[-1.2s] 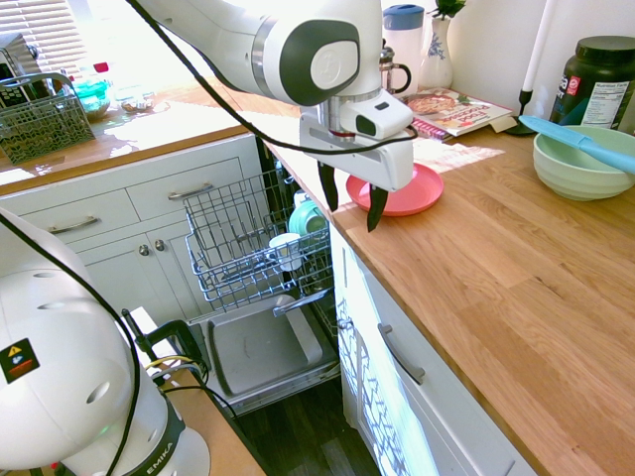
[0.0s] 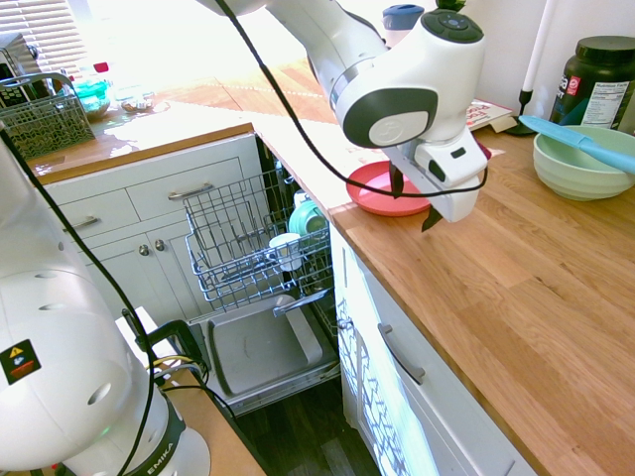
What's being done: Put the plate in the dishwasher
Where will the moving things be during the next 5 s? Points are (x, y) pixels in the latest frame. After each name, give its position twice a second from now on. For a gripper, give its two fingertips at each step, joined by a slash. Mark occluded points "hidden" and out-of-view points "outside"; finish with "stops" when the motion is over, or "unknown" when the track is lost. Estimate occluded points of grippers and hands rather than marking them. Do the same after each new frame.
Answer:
red plastic plate: (395, 188) (391, 186) (388, 184) (379, 186) (369, 172) (325, 81) (207, 95) (227, 163) (237, 192) (234, 207) (231, 220)
robot gripper: (395, 198)/(422, 231) (391, 195)/(414, 223) (387, 192)/(406, 214) (393, 197)/(404, 210) (399, 181)/(402, 186) (359, 57)/(363, 61) (217, 59)/(218, 60) (225, 129)/(221, 131) (233, 158)/(228, 161) (228, 174)/(224, 179) (223, 186)/(216, 192)

